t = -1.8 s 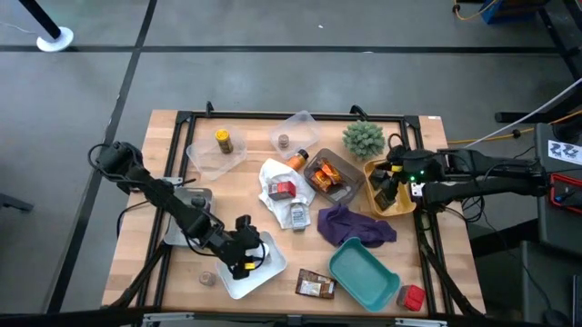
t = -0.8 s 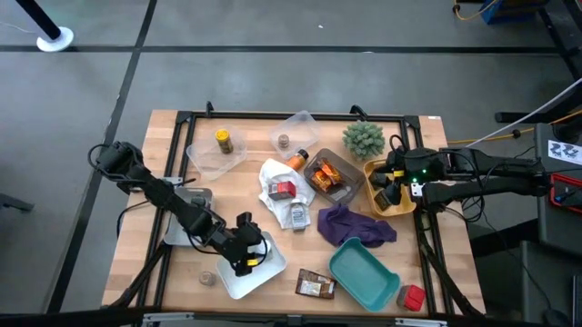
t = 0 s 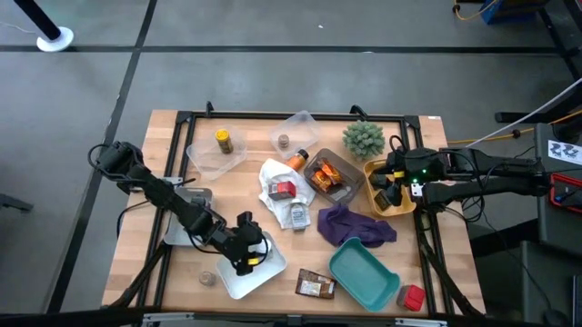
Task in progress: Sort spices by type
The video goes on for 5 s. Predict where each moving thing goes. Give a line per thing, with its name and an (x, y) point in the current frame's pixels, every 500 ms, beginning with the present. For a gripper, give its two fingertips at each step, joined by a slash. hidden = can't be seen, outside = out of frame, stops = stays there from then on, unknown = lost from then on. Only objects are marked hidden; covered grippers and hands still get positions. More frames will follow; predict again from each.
robot's left gripper: (267, 240)/(267, 254) (271, 242)/(271, 257) (272, 225)/(272, 241) (274, 208)/(276, 223) (274, 204)/(277, 220) (274, 204)/(277, 220) (271, 204)/(273, 219) (261, 195)/(263, 210) (227, 170)/(230, 185) (209, 161)/(210, 176) (222, 174)/(222, 189)
robot's right gripper: (371, 183)/(374, 173) (371, 183)/(374, 173) (375, 202)/(374, 192) (379, 222)/(374, 212) (384, 257)/(377, 244) (394, 279)/(392, 266) (417, 307)/(413, 292) (424, 291)/(420, 277) (425, 288)/(421, 274) (425, 286)/(422, 272) (422, 282)/(418, 268)

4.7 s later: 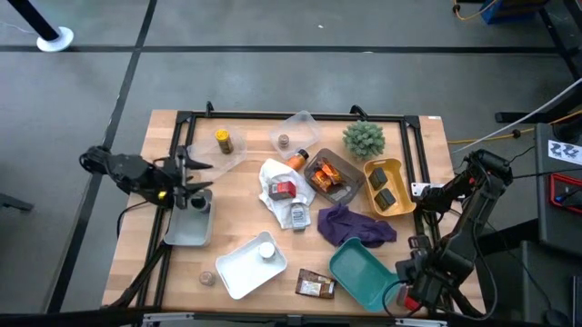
robot's left gripper: (213, 167)/(214, 181) (225, 178)/(226, 192) stops
robot's right gripper: (424, 283)/(420, 269) (423, 282)/(417, 269) (424, 293)/(417, 280) (422, 301)/(414, 287) (424, 308)/(414, 295) (424, 307)/(414, 294) (426, 308)/(415, 296) (426, 311)/(411, 292) (425, 312)/(409, 293) (426, 312)/(409, 293) (429, 314)/(412, 296)

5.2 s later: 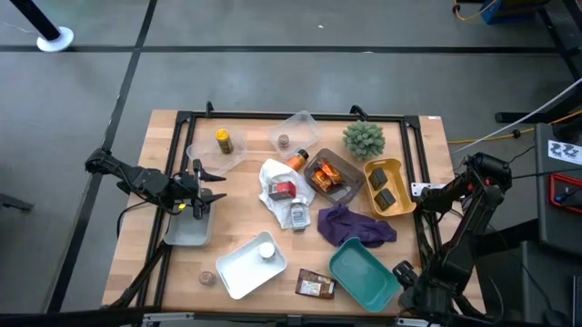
robot's right gripper: (432, 315)/(414, 297) (434, 316)/(417, 297) (427, 311)/(412, 292) (416, 298)/(403, 279) (416, 303)/(403, 284) (417, 303)/(403, 285) (417, 303)/(403, 284) (414, 302)/(404, 289) (414, 303)/(404, 290) (414, 303)/(405, 289) (419, 305)/(409, 290)

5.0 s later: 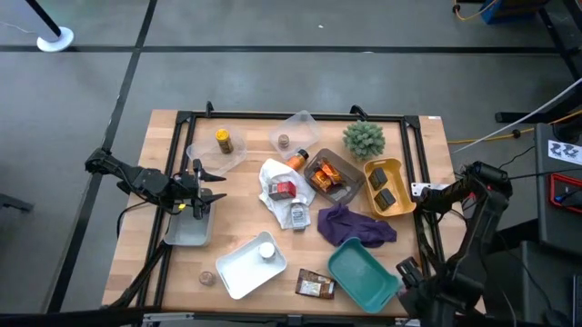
red-lidded spice tin: (409, 294) (406, 292) (393, 281) (378, 278) (371, 283) (366, 288) (362, 288) (362, 287) (364, 287) hidden (364, 287)
robot's right gripper: (419, 305)/(409, 290) (419, 305)/(410, 290) (403, 294)/(394, 279) (388, 290)/(379, 275) (381, 293)/(371, 280) (377, 297)/(367, 284) (376, 300)/(364, 285) (365, 280)/(356, 264) (345, 286)/(337, 270) (338, 275)/(332, 260) (320, 238)/(318, 222)

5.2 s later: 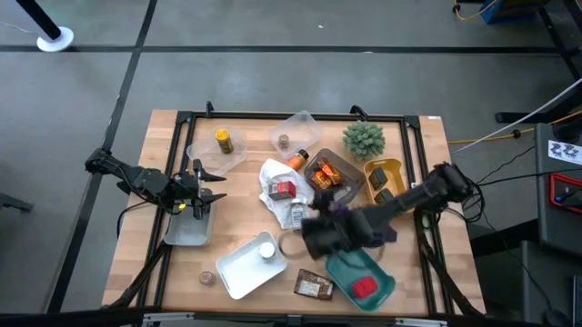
robot's right gripper: (310, 223)/(310, 206) (300, 197)/(303, 182) (298, 188)/(300, 173) (297, 188)/(299, 174) (292, 193)/(293, 179) (287, 195)/(288, 181) stops

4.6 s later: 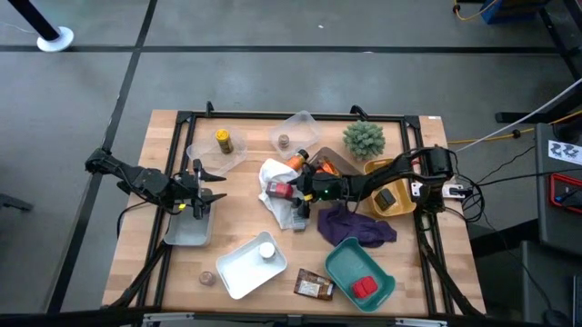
red-lidded spice tin: (279, 190) (277, 190) (276, 188) (290, 190) (314, 205) (341, 223) (361, 238) (354, 252) (350, 261) stops
robot's right gripper: (284, 197)/(287, 183) (282, 196)/(285, 184) (281, 194)/(283, 182) (295, 194)/(296, 181) (323, 197)/(324, 188) (349, 225)/(350, 215) (369, 244)/(368, 231) (369, 263)/(367, 248) (366, 265)/(363, 250) (364, 265)/(362, 249) (370, 270)/(367, 254)

